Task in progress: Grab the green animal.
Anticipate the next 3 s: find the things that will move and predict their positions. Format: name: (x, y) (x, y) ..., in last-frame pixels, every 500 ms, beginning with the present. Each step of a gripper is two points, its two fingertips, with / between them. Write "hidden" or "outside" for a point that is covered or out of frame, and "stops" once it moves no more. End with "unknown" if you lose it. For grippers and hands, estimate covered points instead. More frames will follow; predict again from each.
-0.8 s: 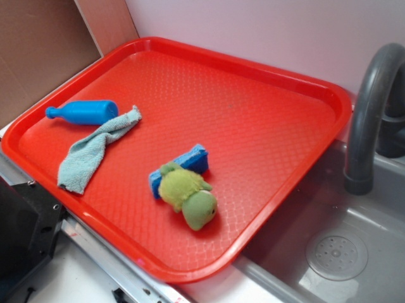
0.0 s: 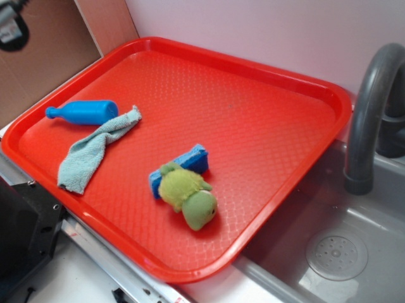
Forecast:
green plush animal: (188, 195) (188, 195) (188, 195) (188, 195) (188, 195) (193, 191) (168, 119)
robot's right gripper: (8, 12)/(26, 34) (84, 43)/(73, 94) (149, 80)/(124, 132) (201, 135)/(172, 182) (212, 174)/(180, 217) (210, 186)/(184, 219) (174, 127)/(163, 153)

